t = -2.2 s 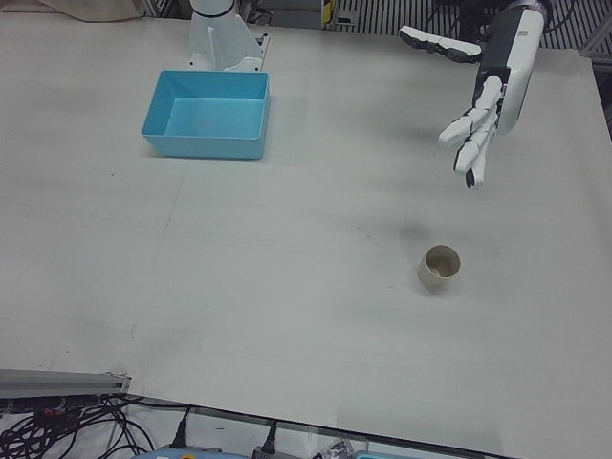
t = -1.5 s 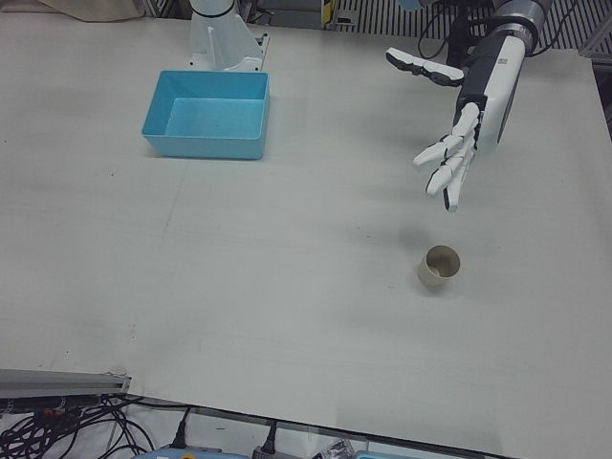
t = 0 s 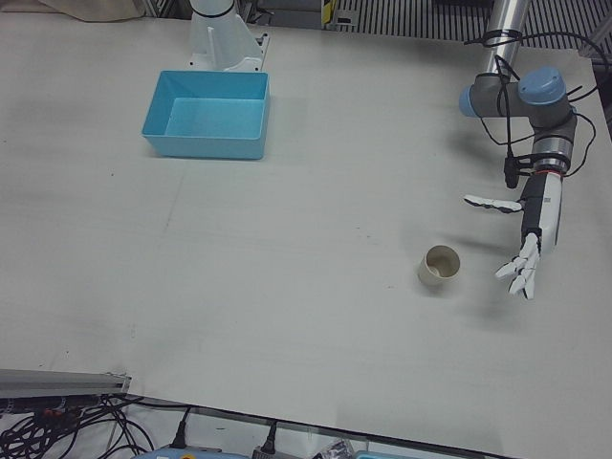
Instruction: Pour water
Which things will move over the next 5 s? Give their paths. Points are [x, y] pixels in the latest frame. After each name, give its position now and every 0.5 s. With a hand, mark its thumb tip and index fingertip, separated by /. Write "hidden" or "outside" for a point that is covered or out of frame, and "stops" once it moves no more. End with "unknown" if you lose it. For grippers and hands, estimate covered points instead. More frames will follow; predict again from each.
beige cup: [439, 265] [439, 265] [439, 265] [439, 265] [439, 265] [439, 265] [439, 265] [437, 265] [434, 263] [426, 258] [415, 251]
right robot hand: [465, 199]/[496, 275] [455, 212]/[486, 287] [446, 224]/[475, 296] [439, 227]/[467, 296] [433, 230]/[459, 296] [426, 232]/[450, 297] [418, 234]/[441, 298] [413, 236]/[434, 300] [408, 237]/[425, 288] [400, 237]/[413, 276] [389, 238]/[399, 270]

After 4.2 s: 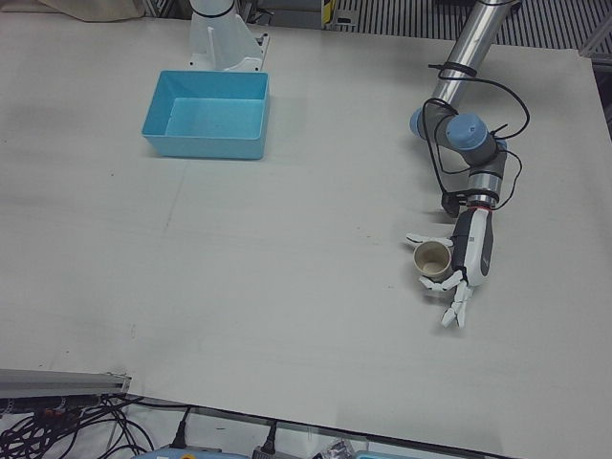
beige cup: [432, 261] [421, 255] [409, 248] [396, 240] [375, 228] [367, 227] [362, 226] [359, 226] [361, 225] [364, 225] [368, 223]
right robot hand: [406, 236]/[420, 279] [395, 237]/[406, 273] [383, 238]/[392, 267] [369, 237]/[376, 259] [348, 226]/[355, 247] [341, 225]/[346, 246] [337, 225]/[341, 246] [334, 224]/[338, 245] [336, 223]/[340, 244] [339, 223]/[343, 244] [343, 222]/[347, 243]

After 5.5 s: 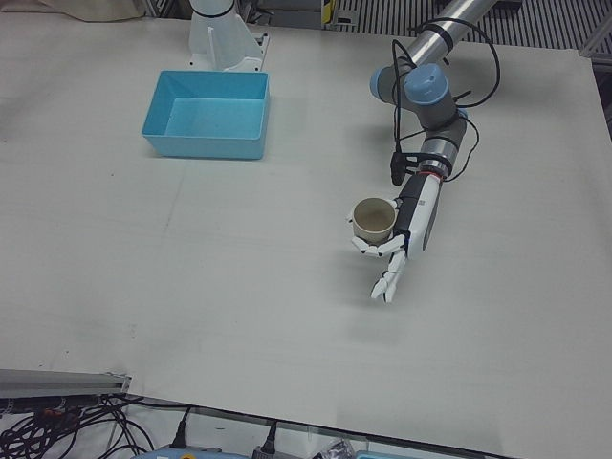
beige cup: [374, 221] [326, 206] [277, 191] [237, 182] [201, 175] [165, 169] [137, 164] [116, 161] [95, 158] [89, 164] [88, 163]
white paper cup: hidden hidden hidden hidden hidden hidden hidden hidden [0, 134] [15, 125] hidden
right robot hand: [347, 219]/[353, 240] [304, 204]/[305, 224] [261, 188]/[258, 208] [224, 179]/[218, 197] [189, 172]/[183, 190] [154, 166]/[147, 184] [129, 162]/[119, 179] [109, 159]/[98, 177] [90, 157]/[76, 175] [84, 163]/[69, 180] [83, 161]/[68, 179]
left robot hand: outside outside outside outside outside outside outside outside [13, 136]/[1, 153] [38, 123]/[25, 142] outside

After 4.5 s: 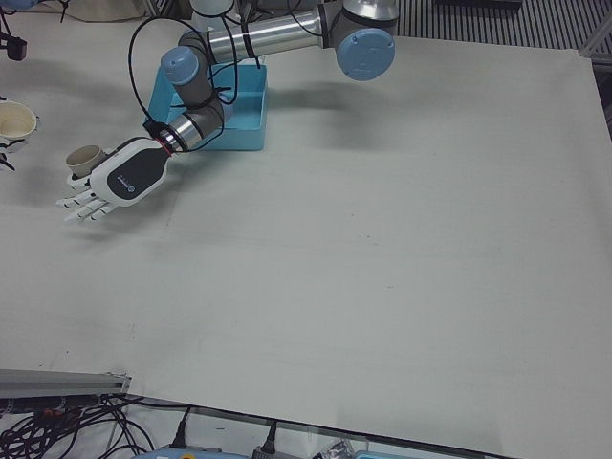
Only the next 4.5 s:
beige cup: [89, 164] [88, 163] [87, 161] [89, 161] [104, 168] [149, 188] [195, 209] [277, 225] [368, 236] [402, 240]
white paper cup: [15, 125] hidden hidden hidden hidden hidden [153, 233] [158, 241] [164, 250] [163, 249]
right robot hand: [84, 163]/[69, 180] [83, 161]/[68, 179] [82, 160]/[67, 178] [83, 160]/[68, 178] [96, 166]/[83, 185] [139, 185]/[129, 205] [181, 204]/[174, 225] [262, 219]/[256, 241] [352, 230]/[348, 252] [385, 233]/[382, 255]

